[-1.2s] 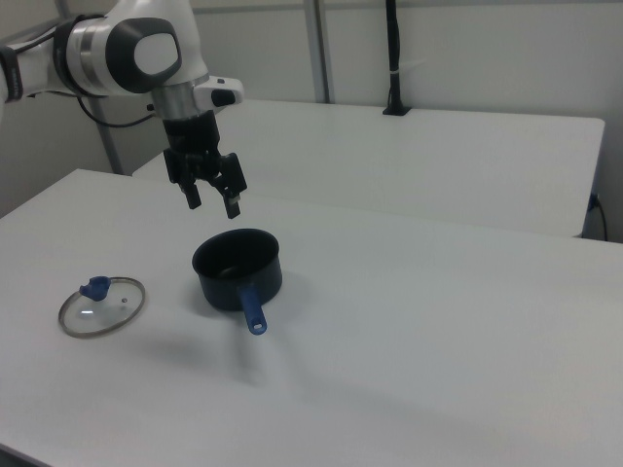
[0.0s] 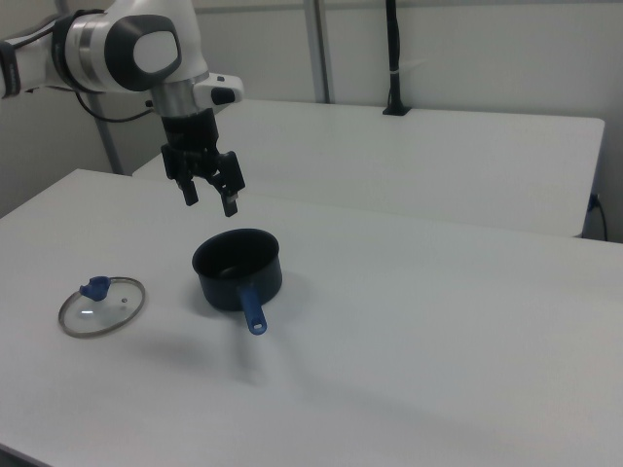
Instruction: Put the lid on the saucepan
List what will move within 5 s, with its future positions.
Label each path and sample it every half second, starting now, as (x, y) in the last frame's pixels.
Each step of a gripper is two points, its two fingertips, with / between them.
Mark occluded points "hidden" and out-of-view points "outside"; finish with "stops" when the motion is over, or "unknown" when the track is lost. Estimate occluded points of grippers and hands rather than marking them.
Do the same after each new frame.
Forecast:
glass lid with blue knob: (101, 305) (101, 305) (101, 305) (101, 305) (99, 305) (99, 293) (101, 274) (126, 261) (179, 254) (227, 248) (230, 247)
gripper: (232, 214)/(196, 205) (205, 221)/(168, 214) (129, 231)/(90, 225) (106, 267)/(71, 260) (111, 289)/(80, 284) (108, 291)/(86, 288) (105, 276)/(84, 273) (138, 228)/(118, 223) (213, 229)/(195, 221) (238, 239)/(221, 230) (240, 238)/(223, 229)

